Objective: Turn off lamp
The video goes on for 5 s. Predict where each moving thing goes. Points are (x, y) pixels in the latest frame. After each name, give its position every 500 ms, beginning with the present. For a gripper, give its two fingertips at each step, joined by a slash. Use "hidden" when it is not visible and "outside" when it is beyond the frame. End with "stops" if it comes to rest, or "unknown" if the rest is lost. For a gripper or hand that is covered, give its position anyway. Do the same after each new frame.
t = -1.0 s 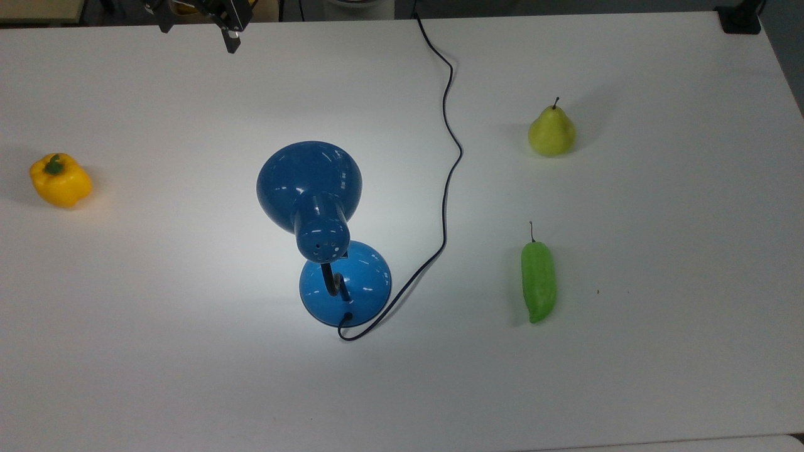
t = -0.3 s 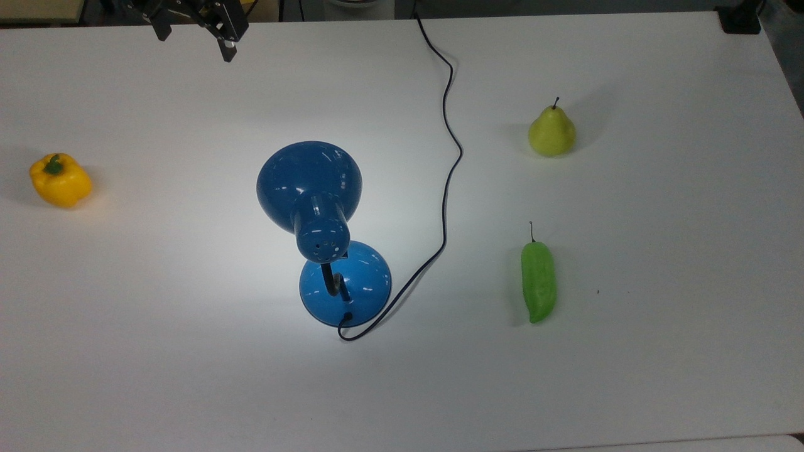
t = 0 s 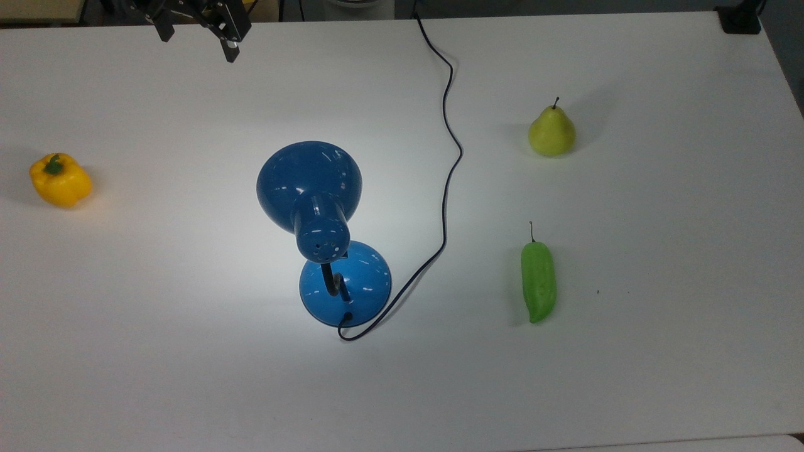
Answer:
black robot gripper: (166, 39)/(231, 60) (202, 58)/(219, 63) (213, 86)/(219, 88) (220, 133)/(226, 135) (250, 193)/(256, 194) (287, 219)/(293, 220) (319, 229)/(325, 231) (334, 248)/(341, 249) (338, 251)/(344, 252) stops

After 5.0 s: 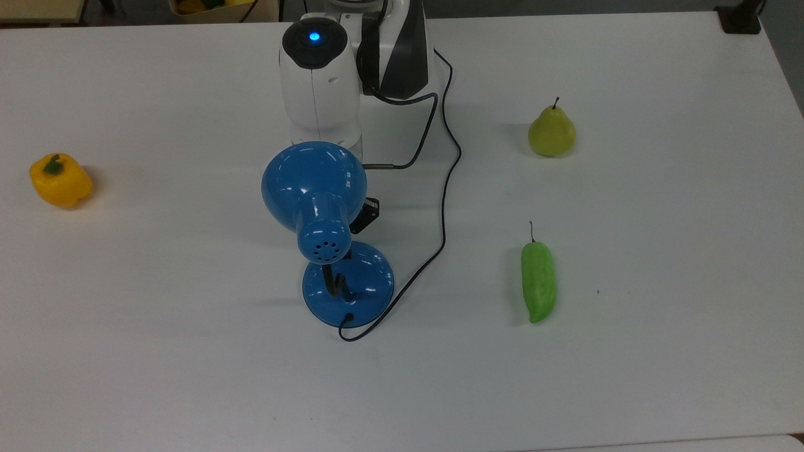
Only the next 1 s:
black robot gripper: (343, 254)/(349, 255) (346, 254)/(352, 255) (343, 234)/(349, 235)

